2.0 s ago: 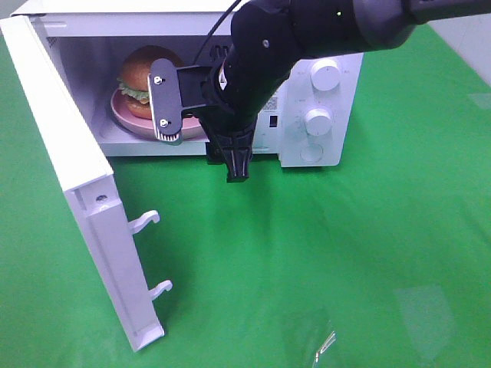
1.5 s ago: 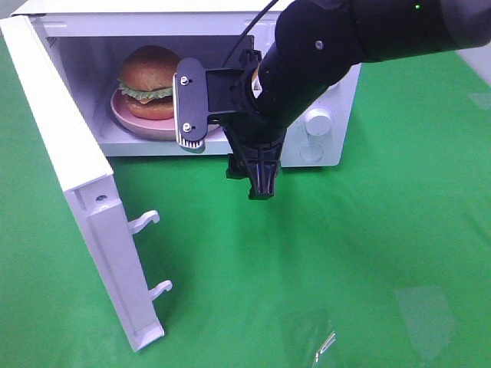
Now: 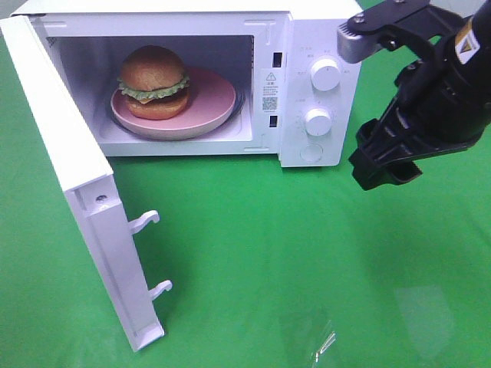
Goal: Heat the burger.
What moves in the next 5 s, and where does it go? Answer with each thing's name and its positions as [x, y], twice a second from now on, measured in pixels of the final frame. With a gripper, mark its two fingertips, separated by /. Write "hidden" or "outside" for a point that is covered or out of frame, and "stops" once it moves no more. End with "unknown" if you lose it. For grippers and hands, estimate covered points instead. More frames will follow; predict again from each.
right gripper: [359, 140]/[402, 81] [413, 113]/[465, 57] [463, 155]/[489, 130] outside outside outside outside outside outside outside outside

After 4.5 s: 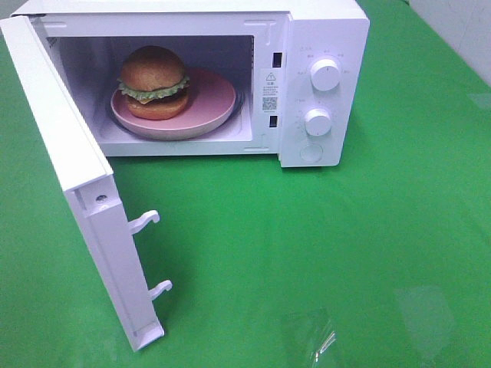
white microwave door: [75, 172] [75, 172] [75, 172] [75, 172] [75, 172] [75, 172] [75, 172] [75, 172] [75, 172] [75, 172] [117, 146]
left gripper: outside outside outside outside outside outside outside outside outside [46, 149]/[42, 141] [93, 134]/[90, 127]

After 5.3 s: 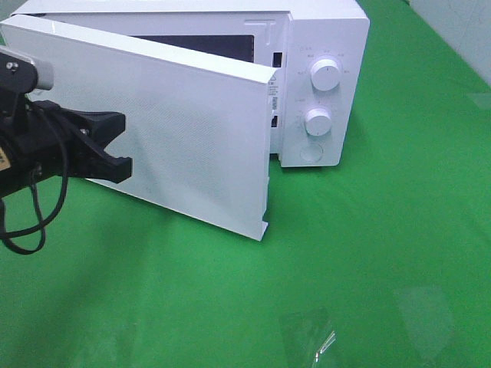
white microwave door: [144, 128] [151, 113] [156, 102] [157, 100] [157, 97] stops
left gripper: [124, 124]/[121, 117] [169, 109]/[165, 103] [208, 93]/[203, 89] [231, 81]/[226, 77] [251, 78]/[246, 75] [256, 75]/[250, 72] [267, 104]/[259, 99] [229, 122]/[220, 115] [124, 99]/[116, 89] [11, 61]/[5, 52] outside

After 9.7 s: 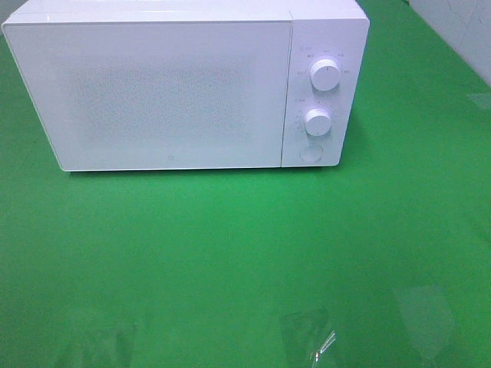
right gripper: outside outside outside outside [419, 85]/[479, 92] [370, 107]/[439, 114] [330, 115]/[394, 119] [307, 114]/[367, 117] [294, 115]/[352, 117] [290, 115]/[346, 117] [295, 122]/[342, 123]

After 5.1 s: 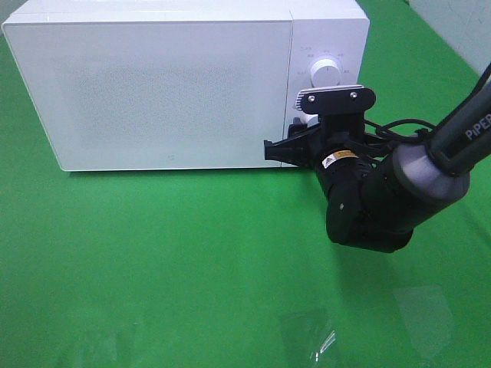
right gripper: [297, 121]/[339, 123] [304, 121]/[331, 123] [306, 115]/[329, 129] [312, 112]/[322, 132] [317, 109]/[317, 135] [324, 104]/[321, 141] [327, 109]/[326, 155] [316, 132]/[348, 148] [350, 135]/[400, 130] [391, 127]/[443, 107] outside

